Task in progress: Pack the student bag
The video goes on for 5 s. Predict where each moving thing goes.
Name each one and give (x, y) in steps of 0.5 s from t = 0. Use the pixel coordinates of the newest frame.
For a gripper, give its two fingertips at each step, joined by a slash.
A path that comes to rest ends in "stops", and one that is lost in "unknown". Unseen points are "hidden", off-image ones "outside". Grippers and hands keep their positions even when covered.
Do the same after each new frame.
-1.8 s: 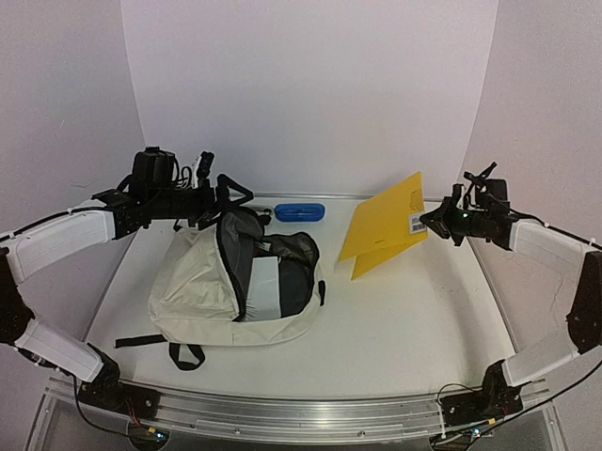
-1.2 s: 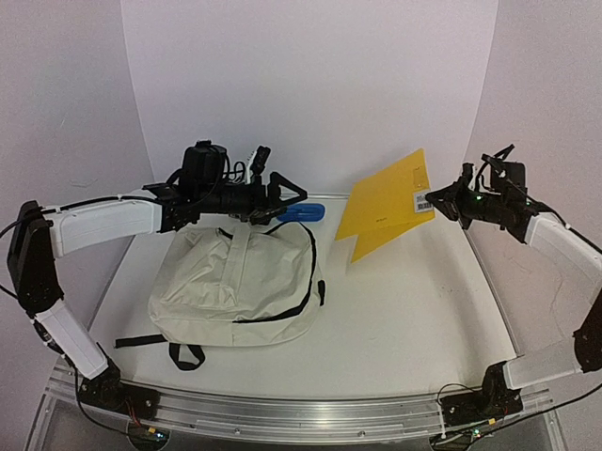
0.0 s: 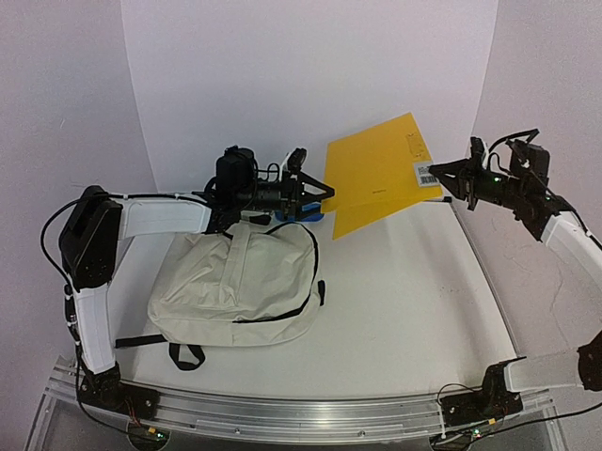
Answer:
yellow folder: (379, 175) (376, 177) (366, 190) (357, 204) (357, 205) (356, 200) (348, 195) (345, 199) (343, 163) (315, 205) (299, 219)
robot's left gripper: (329, 204)/(333, 193) (334, 189)/(334, 189) (333, 179)/(333, 179) (335, 182)/(335, 182) (331, 180)/(331, 179) (333, 184)/(333, 184) (319, 219)/(324, 213) (247, 205)/(267, 199) (234, 178)/(255, 177) (228, 170)/(247, 168) (242, 194)/(249, 191)
robot's right gripper: (431, 170)/(431, 170) (431, 163)/(432, 168) (423, 163)/(426, 181) (407, 180)/(413, 202) (399, 185)/(406, 211) (393, 180)/(395, 196) (393, 181)/(393, 185) (388, 184)/(389, 187) (394, 148)/(393, 150) (363, 186)/(363, 188) (346, 204)/(346, 207)

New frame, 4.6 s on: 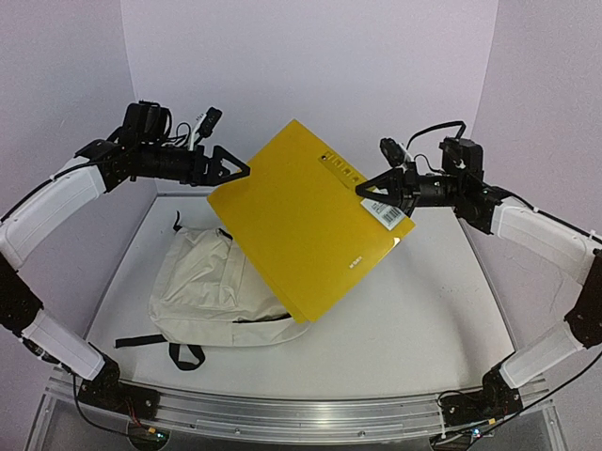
yellow folder: (307, 218) (296, 219) (285, 220) (279, 191) (291, 171) (298, 172) (338, 176) (377, 179) (406, 179) (392, 184) (369, 191)
robot's left gripper: (230, 174)/(249, 172) (244, 198)/(248, 195) (247, 214)/(247, 214) (237, 180)/(237, 180) (235, 154)/(235, 154) (240, 159)/(240, 158) (232, 203)/(249, 189) (268, 245)/(304, 243) (303, 256)/(334, 264) (301, 258)/(304, 259) (255, 201)/(256, 201)
robot's right gripper: (358, 191)/(358, 193) (344, 208)/(344, 210) (342, 202)/(343, 218) (375, 186)/(382, 207) (368, 186)/(366, 203) (373, 167)/(371, 170) (383, 168)/(383, 168) (427, 167)/(427, 167) (439, 179)/(440, 179) (439, 182)/(439, 182) (426, 169)/(426, 169)

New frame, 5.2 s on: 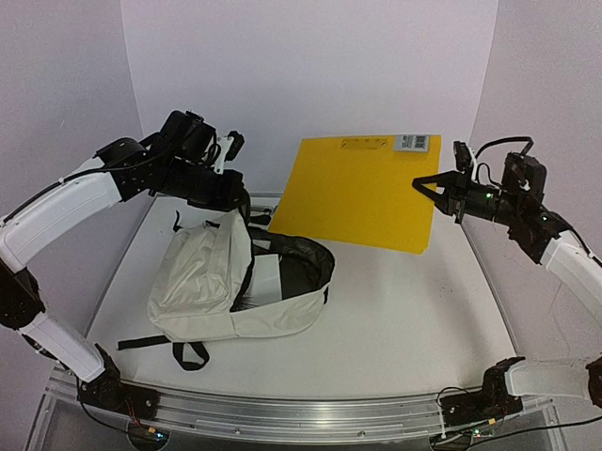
yellow folder: (359, 194) (341, 231) (328, 259) (322, 268) (313, 265) (308, 258) (294, 261) (279, 265) (269, 272) (266, 273) (272, 270)
cream backpack: (238, 278) (241, 280) (242, 282) (242, 281) (241, 283) (241, 283) (235, 284) (228, 285) (221, 287) stops
robot's left gripper: (246, 200)/(247, 200) (248, 199)/(249, 199) (235, 190)/(236, 191) (233, 190)/(234, 190) (231, 197)/(232, 198) (233, 201)/(234, 201) (237, 201)/(237, 201) (239, 206)/(240, 206) (241, 211)/(241, 211) (232, 206)/(233, 206) (222, 198)/(223, 198)
robot's right gripper: (414, 184)/(414, 184) (381, 217)/(381, 217) (383, 238)/(383, 238) (374, 249)/(374, 249) (363, 241)/(363, 241) (359, 221)/(359, 221) (351, 228)/(351, 228) (328, 241)/(328, 241) (313, 253)/(315, 258) (309, 259)/(309, 259) (331, 259)/(331, 259)

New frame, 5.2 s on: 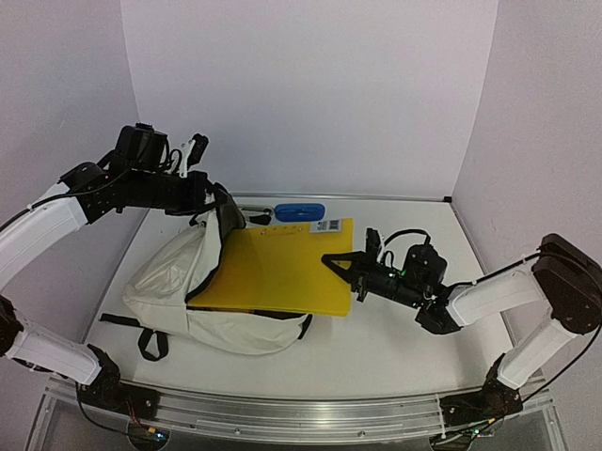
yellow folder: (275, 269) (265, 267) (255, 265) (246, 263) (236, 263) (227, 263) (217, 263) (214, 264) (213, 265) (214, 266) (224, 268)
cream backpack: (219, 284) (220, 282) (222, 280) (223, 277) (223, 277) (223, 277) (223, 276) (223, 277) (223, 278) (225, 278) (235, 276)
robot's left gripper: (224, 199)/(226, 199) (224, 199)/(225, 199) (227, 199)/(228, 199) (241, 202)/(242, 202) (263, 216)/(264, 215) (264, 215)/(265, 214) (252, 206)/(252, 206) (243, 203)/(266, 198) (180, 238)/(204, 215) (186, 250)/(209, 226) (218, 229)/(234, 207)
robot's right gripper: (323, 258)/(323, 259) (327, 262)/(327, 262) (318, 262)/(318, 262) (290, 260)/(290, 260) (252, 262)/(253, 262) (242, 265)/(244, 266) (263, 245)/(283, 253) (309, 231)/(336, 237) (301, 247)/(319, 249) (304, 259)/(304, 259) (295, 303)/(296, 303)

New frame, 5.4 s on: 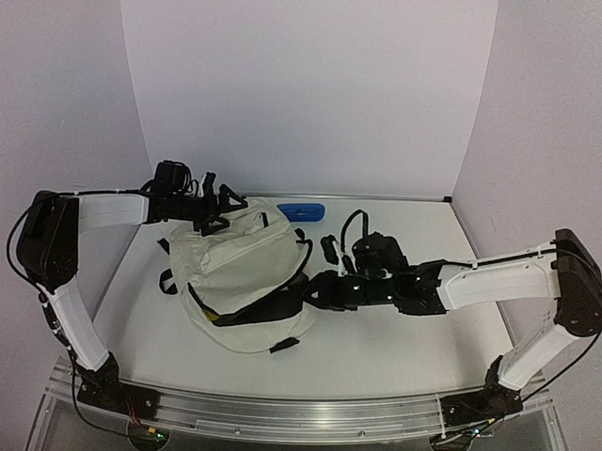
cream backpack: (244, 275) (244, 275) (244, 275) (240, 278) (239, 280) (240, 281) (240, 281) (240, 281) (238, 281) (235, 283) (233, 284)
robot's left gripper: (228, 223)/(246, 205) (176, 235)/(198, 211) (165, 274)/(181, 252) (184, 259)/(184, 259) (178, 234)/(190, 224) (187, 220)/(210, 212) (257, 257)/(287, 274) (259, 286)/(273, 297) (254, 282)/(256, 282) (248, 272)/(249, 273) (250, 273)/(251, 274)
robot's right gripper: (298, 293)/(305, 294) (333, 238)/(352, 249) (298, 252)/(313, 257) (282, 278)/(283, 278) (271, 273)/(289, 274) (300, 260)/(311, 263) (299, 283)/(310, 287) (299, 291)/(310, 295) (288, 272)/(299, 277) (281, 274)/(295, 276) (268, 276)/(286, 279)

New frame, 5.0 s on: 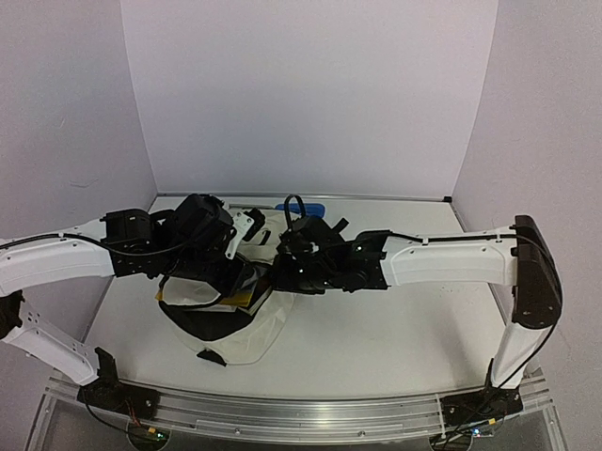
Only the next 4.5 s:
robot's left gripper: (250, 273)/(251, 274) (252, 274)/(253, 275) (256, 275)/(257, 276) (258, 278)/(259, 279) (260, 281)/(261, 282) (261, 284)/(262, 285) (261, 283)/(262, 284) (260, 276)/(261, 277) stops
robot's right gripper: (269, 276)/(287, 279) (273, 284)/(286, 286) (290, 271)/(301, 273) (293, 272)/(307, 274) (290, 265)/(306, 270) (285, 271)/(300, 275) (281, 277)/(296, 281) (267, 277)/(289, 280) (272, 283)/(291, 284) (289, 277)/(302, 278)

